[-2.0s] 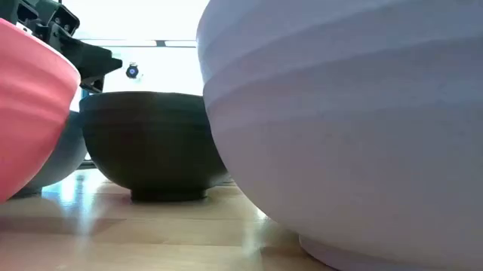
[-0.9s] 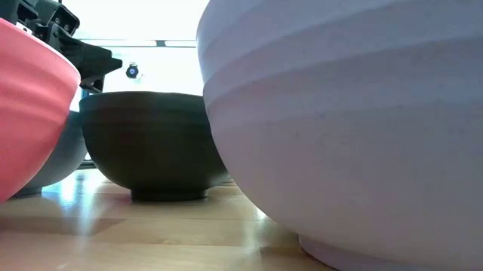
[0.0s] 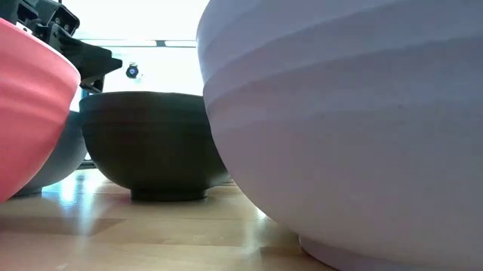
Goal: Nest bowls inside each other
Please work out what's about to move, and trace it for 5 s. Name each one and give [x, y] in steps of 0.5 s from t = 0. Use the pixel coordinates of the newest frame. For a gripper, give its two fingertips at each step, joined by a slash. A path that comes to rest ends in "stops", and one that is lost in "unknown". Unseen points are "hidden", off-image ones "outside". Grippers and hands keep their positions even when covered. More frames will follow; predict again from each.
left gripper: [112, 53]/[122, 63] [112, 53]/[122, 63] [112, 53]/[122, 63] [112, 53]/[122, 63] [112, 53]/[122, 63] [112, 53]/[122, 63] [112, 52]/[122, 62] [112, 53]/[123, 61] [114, 35]/[124, 47] [107, 12]/[120, 26] [112, 8]/[123, 22]

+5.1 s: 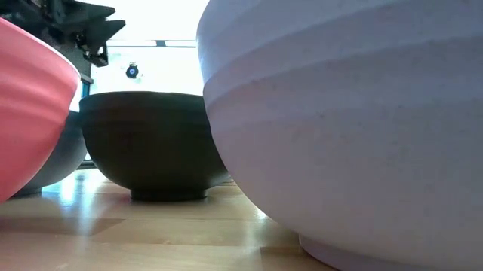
left gripper: [115, 11]/[125, 23] outside [155, 1]/[161, 11] [154, 1]/[158, 10] [152, 2]/[157, 12] [152, 4]/[157, 14] [151, 7]/[156, 17] stops

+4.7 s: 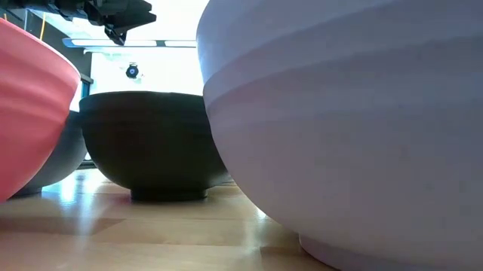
left gripper: [152, 7]/[156, 17] [151, 10]/[156, 20] [146, 33]/[150, 41] [136, 63]/[140, 69] [130, 79]/[134, 80] [128, 86]/[131, 84] stops

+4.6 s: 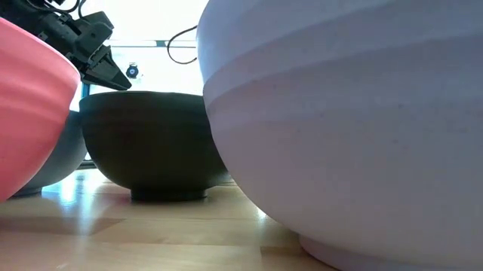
left gripper: [128, 86]/[131, 84] [128, 86]/[131, 84] [128, 86]/[131, 84] [128, 86]/[131, 84] [128, 86]/[131, 84] [128, 86]/[131, 84] [128, 86]/[131, 84] [126, 92]/[132, 89] [121, 113]/[134, 107] [124, 129]/[144, 124] [138, 134]/[153, 131]

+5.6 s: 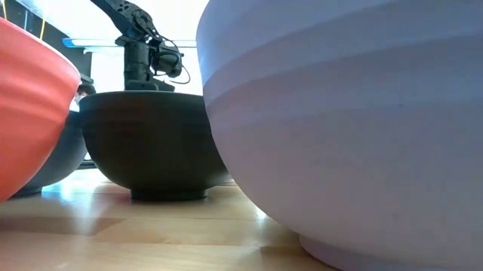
pink bowl: hidden hidden hidden hidden hidden hidden [158, 111] [183, 78] [197, 86] hidden hidden
left gripper: [135, 137]/[149, 134] [135, 138]/[147, 135] [136, 138]/[145, 135] [133, 146]/[140, 143] [132, 149]/[136, 147] [133, 144]/[137, 143] [150, 107]/[154, 106] [171, 63]/[175, 64] [187, 72]/[191, 73] [200, 95]/[204, 96] [212, 118]/[216, 119]

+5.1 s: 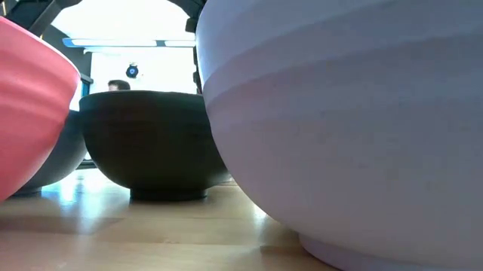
left gripper: [214, 123]/[218, 123] [214, 123]/[218, 123] [212, 125]/[222, 126] [225, 115]/[235, 116] [225, 120]/[235, 121] [218, 134]/[229, 134] [212, 140]/[223, 140] [209, 142]/[219, 142] stops

